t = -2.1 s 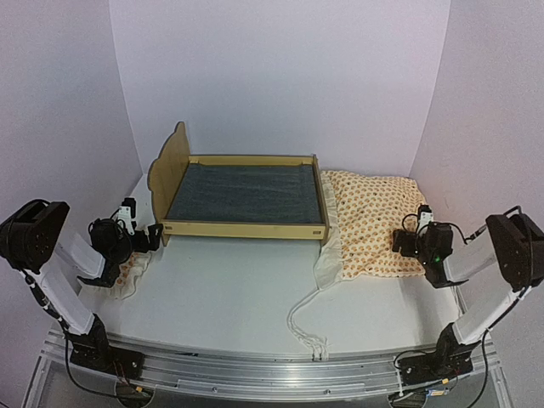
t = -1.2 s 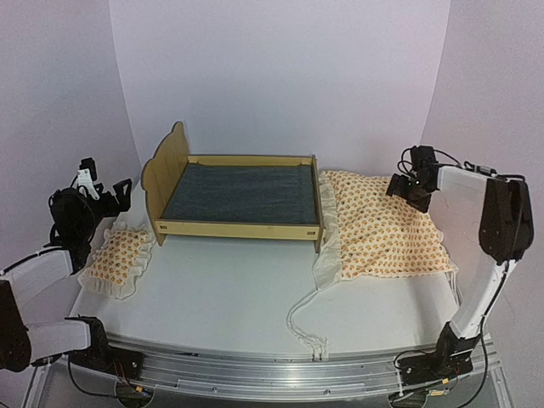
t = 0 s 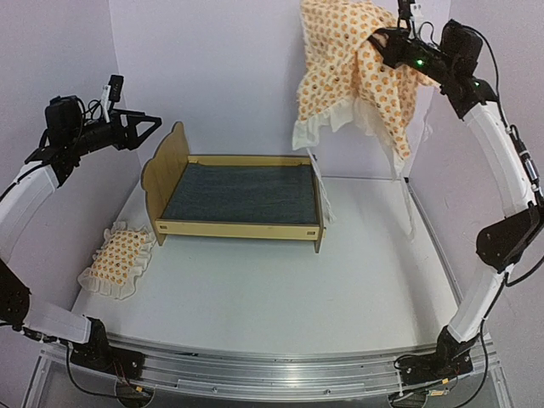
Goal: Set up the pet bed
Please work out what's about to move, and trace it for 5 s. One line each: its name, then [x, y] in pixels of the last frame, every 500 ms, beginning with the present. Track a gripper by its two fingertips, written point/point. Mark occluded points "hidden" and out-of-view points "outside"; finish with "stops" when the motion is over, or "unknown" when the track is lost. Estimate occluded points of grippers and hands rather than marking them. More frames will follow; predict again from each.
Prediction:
large patterned cushion with ruffles and ties: [359, 76] [299, 144] [251, 197] [253, 199] [253, 197] [253, 187] [249, 139] [245, 88] [244, 137] [243, 185] [242, 223]
robot's left gripper: [146, 115]/[161, 121] [171, 156]/[186, 152] [207, 195]/[229, 193] [203, 222]/[228, 231] [215, 219]/[224, 223] [196, 181]/[197, 181] [193, 87]/[194, 87] [182, 54]/[183, 54] [180, 172]/[180, 172] [176, 170]/[181, 191] [198, 156]/[213, 172]
robot's right gripper: [362, 33]/[362, 32] [267, 134]/[268, 134] [238, 157]/[256, 150] [291, 176]/[316, 166] [292, 225]/[304, 221] [308, 187]/[308, 187] [317, 80]/[317, 80] [324, 61]/[324, 61] [300, 181]/[300, 181] [295, 178]/[316, 174] [280, 167]/[301, 171]

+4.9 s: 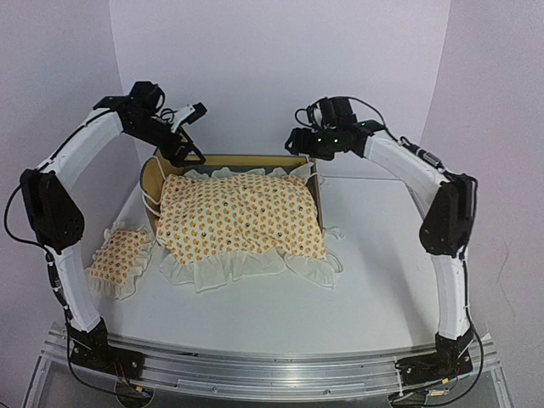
large patterned cushion with ruffles and ties: [242, 224] [241, 223] [238, 211] [241, 189] stops
robot's left gripper: [192, 145]/[205, 162] [198, 192]/[209, 201] [207, 161]/[208, 162] [212, 135]/[213, 135] [204, 136]/[207, 139] [192, 134]/[209, 150] [192, 154]/[208, 168] [203, 161]/[217, 175] [197, 153]/[215, 170] [198, 123]/[216, 143] [248, 206]/[248, 235]
robot's right gripper: [286, 148]/[308, 152] [280, 192]/[286, 193] [284, 164]/[284, 164] [289, 134]/[290, 134] [291, 140]/[303, 143] [299, 147]/[318, 148] [281, 165]/[297, 167] [301, 165]/[301, 165] [293, 158]/[312, 160] [330, 185]/[343, 187] [320, 244]/[332, 246]

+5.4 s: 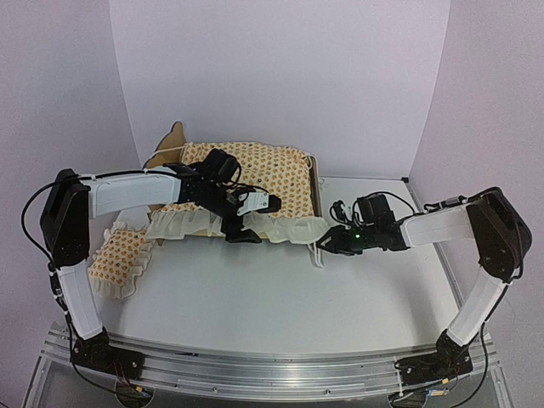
robot's left gripper: [261, 212]/[260, 242] [276, 214]/[277, 239] [275, 202]/[280, 217] [273, 208]/[280, 224] [293, 195]/[297, 205] [282, 200]/[289, 211] [288, 201]/[294, 209] [292, 201]/[293, 202] [278, 193]/[279, 193] [279, 184]/[279, 185] [274, 185]/[274, 185]
robot's right gripper: [317, 245]/[325, 246] [309, 243]/[309, 243] [290, 166]/[290, 166] [288, 171]/[288, 171] [288, 170]/[289, 170] [291, 174]/[291, 174] [289, 174]/[289, 174] [289, 174]/[289, 174] [294, 193]/[303, 199] [281, 212]/[292, 216] [278, 202]/[289, 207]

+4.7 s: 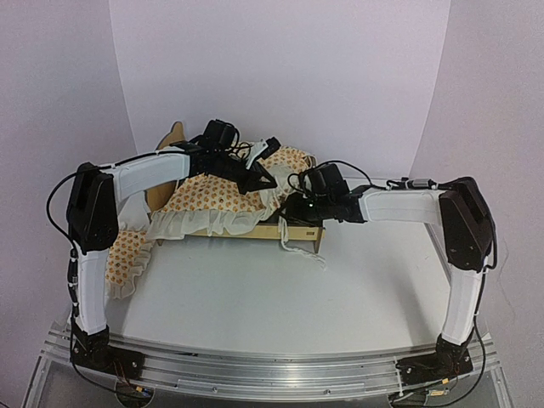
robot's left gripper: [275, 184]/[276, 185] [274, 185]/[274, 185] [274, 177]/[274, 178] [281, 168]/[281, 168] [287, 177]/[288, 177] [288, 166]/[288, 167] [295, 172]/[295, 172] [295, 180]/[295, 181] [295, 182]/[295, 182] [295, 182]/[295, 182] [283, 180]/[292, 202]
robot's right gripper: [280, 212]/[291, 216] [284, 202]/[287, 203] [299, 208]/[299, 208] [312, 212]/[313, 212] [312, 215]/[312, 215] [312, 215]/[312, 215] [314, 221]/[328, 222] [289, 202]/[294, 203] [296, 197]/[301, 198] [292, 201]/[298, 201] [296, 210]/[296, 210]

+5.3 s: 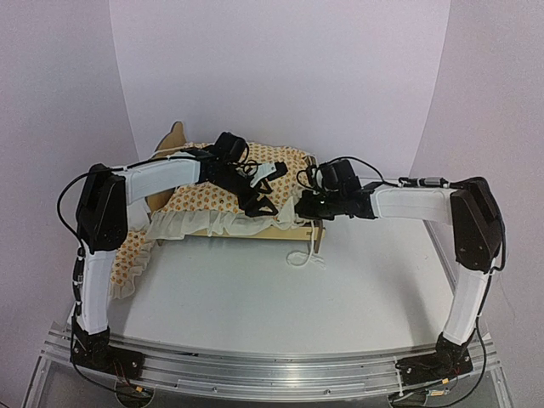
robot's left gripper: [271, 194]/[277, 214] [271, 215]/[273, 223] [273, 205]/[275, 215] [286, 206]/[289, 212] [289, 208]/[289, 209] [280, 187]/[280, 188] [279, 192]/[279, 193] [272, 185]/[279, 200] [265, 179]/[267, 196] [268, 192]/[267, 203] [286, 214]/[285, 228]
robot's right gripper: [296, 210]/[296, 210] [293, 205]/[293, 206] [291, 208]/[291, 208] [293, 207]/[293, 207] [293, 204]/[293, 204] [283, 207]/[283, 207] [280, 222]/[280, 222] [287, 233]/[288, 233] [281, 238]/[289, 235] [277, 229]/[290, 228] [287, 220]/[300, 221]

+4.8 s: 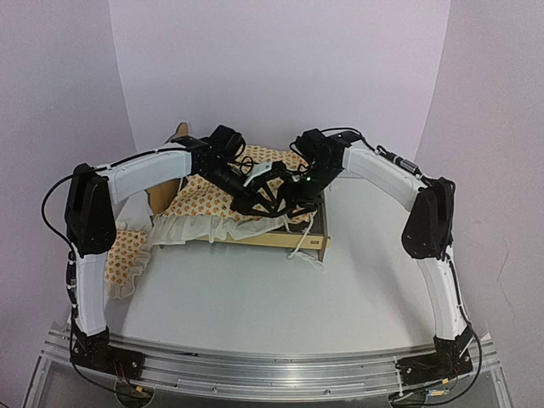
robot's left gripper: [276, 205]/[275, 215] [296, 228]/[296, 243] [290, 240]/[289, 250] [291, 245]/[291, 247] [292, 243]/[292, 245] [293, 242]/[293, 244] [293, 240]/[293, 241] [292, 240]/[293, 242] [292, 240]/[292, 241] [293, 239]/[294, 242] [300, 236]/[300, 239]
robot's right gripper: [275, 216]/[289, 217] [314, 219]/[328, 221] [330, 214]/[345, 217] [325, 224]/[336, 227] [276, 271]/[282, 265] [275, 248]/[283, 245] [278, 247]/[289, 245] [281, 245]/[292, 244] [285, 244]/[285, 244] [282, 270]/[282, 270] [282, 268]/[284, 268]

